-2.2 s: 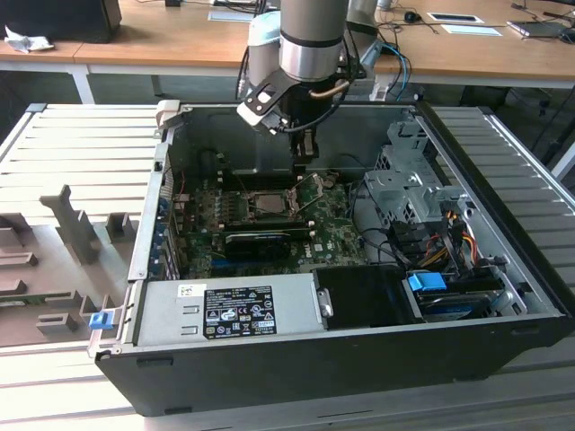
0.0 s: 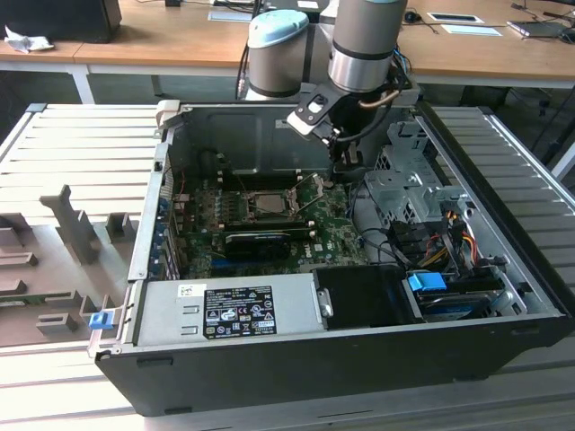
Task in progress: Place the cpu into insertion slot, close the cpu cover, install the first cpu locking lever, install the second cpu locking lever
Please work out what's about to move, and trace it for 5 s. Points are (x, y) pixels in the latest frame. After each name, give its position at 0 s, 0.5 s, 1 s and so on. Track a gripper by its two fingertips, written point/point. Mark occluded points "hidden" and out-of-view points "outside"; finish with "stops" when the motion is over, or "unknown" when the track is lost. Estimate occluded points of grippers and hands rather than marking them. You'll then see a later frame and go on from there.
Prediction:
metal CPU socket cover: (305, 193) (305, 193) (304, 192) (300, 191) (292, 189) (287, 190) (282, 193) (276, 198) (272, 202) stops
gripper: (339, 186)/(339, 185) (339, 190)/(339, 190) (331, 191)/(331, 191) (317, 192)/(317, 192) (299, 193)/(299, 193) (292, 197)/(292, 197) (281, 202)/(281, 202) (274, 204)/(274, 204) (266, 209)/(266, 209) stops

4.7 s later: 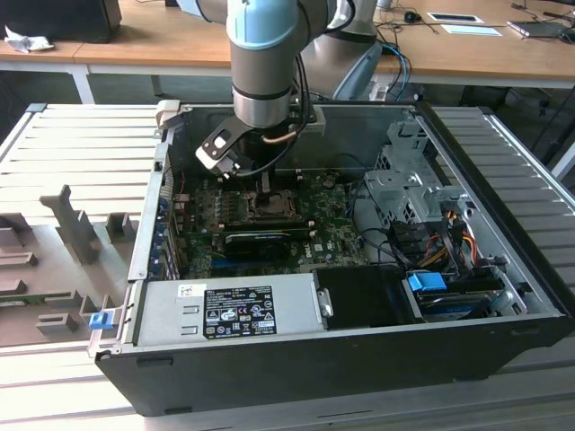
gripper: (264, 212)/(264, 211) (265, 209)/(265, 209) (271, 209)/(270, 209) (274, 209)/(274, 208) (275, 208)/(275, 208) (275, 205)/(275, 205) (275, 199)/(275, 199) (275, 195)/(275, 194) (276, 192)/(275, 192) (276, 190)/(276, 190) (276, 186)/(276, 186)

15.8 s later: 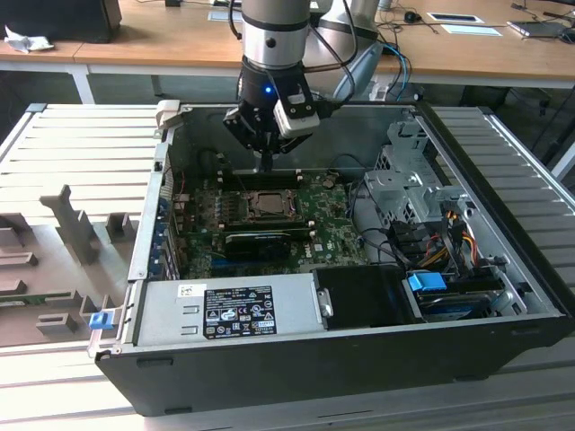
gripper: (268, 177)/(267, 177) (261, 179)/(261, 179) (259, 182)/(259, 182) (249, 185)/(249, 185) (238, 188)/(237, 188) (232, 190)/(231, 190) (234, 189)/(233, 189) (232, 188)/(231, 188) (230, 187)/(229, 187) (226, 184)/(225, 184) (225, 181)/(224, 181)

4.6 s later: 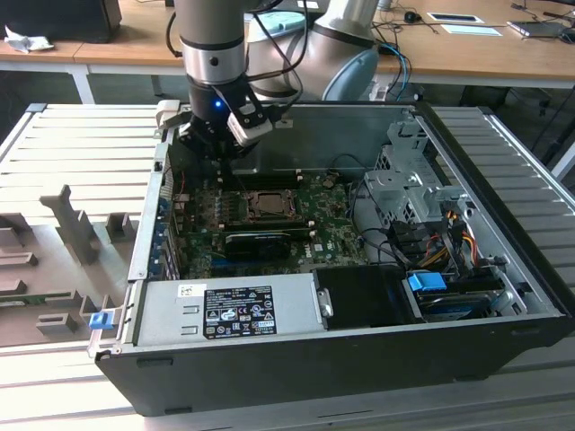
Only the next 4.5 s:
thin metal CPU locking lever: (238, 180) (242, 179) (246, 179) (250, 178) (262, 182) stops
gripper: (225, 183)/(225, 183) (225, 180)/(224, 180) (229, 179)/(229, 179) (246, 178)/(246, 178) (254, 178)/(253, 178) (256, 178)/(255, 178) (259, 178)/(258, 178) stops

